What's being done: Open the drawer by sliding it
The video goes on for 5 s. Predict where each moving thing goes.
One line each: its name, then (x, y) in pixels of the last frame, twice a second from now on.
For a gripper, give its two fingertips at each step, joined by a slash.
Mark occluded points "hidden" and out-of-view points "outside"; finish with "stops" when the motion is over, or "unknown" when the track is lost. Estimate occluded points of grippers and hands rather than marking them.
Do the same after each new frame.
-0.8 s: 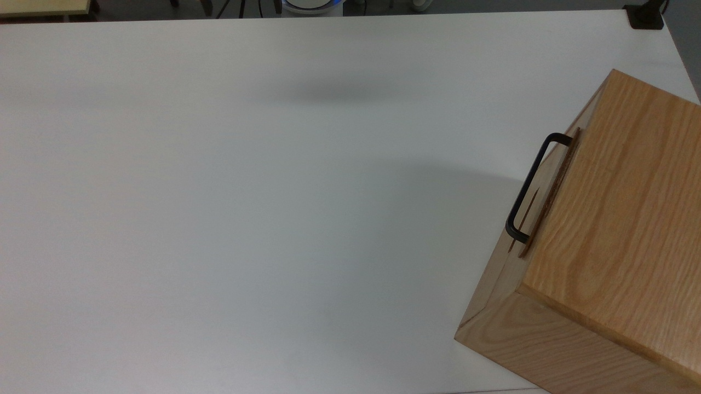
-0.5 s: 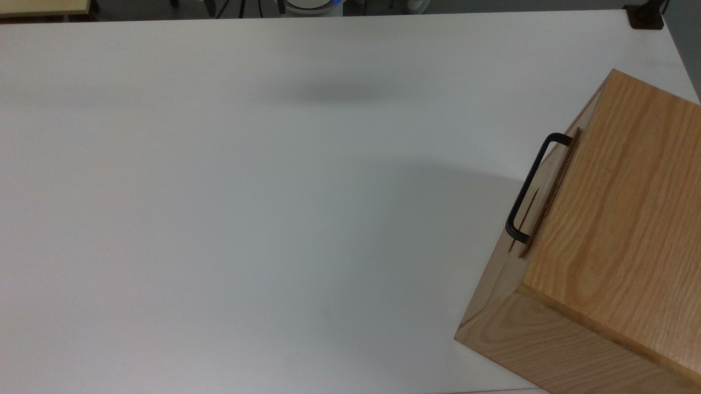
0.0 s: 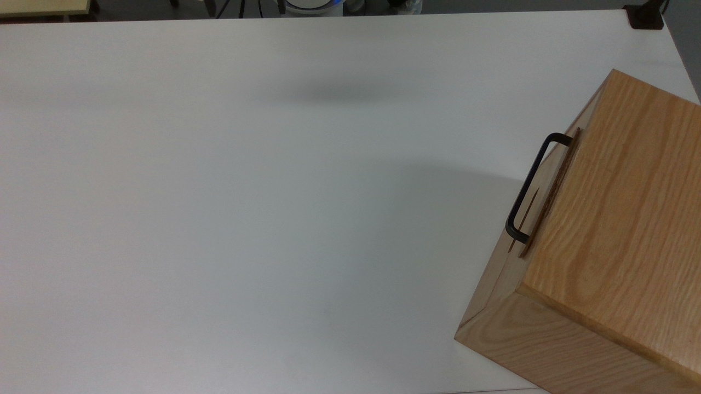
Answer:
gripper: (218, 15)/(281, 12) (219, 16)/(282, 13) (224, 19)/(286, 15) (271, 24)/(324, 17) (378, 84)/(427, 79) (476, 143)/(513, 143) (511, 177)/(545, 178) (519, 188)/(548, 189) (534, 189)/(543, 189) (532, 189)/(541, 189) (523, 187)/(532, 187)

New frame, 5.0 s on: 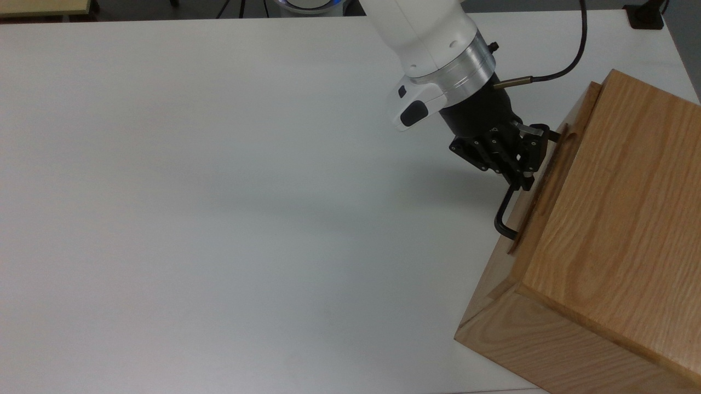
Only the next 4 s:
wooden drawer with black handle: (606, 222) (575, 214) (546, 203) (516, 191) (484, 181) (465, 174) stops
gripper: (523, 187)/(532, 187) (490, 180)/(499, 180) (459, 168)/(468, 168) (425, 154)/(433, 153) (396, 147)/(404, 147) (364, 141)/(373, 140) (320, 122)/(367, 117) (256, 59)/(314, 69) (222, 32)/(286, 39)

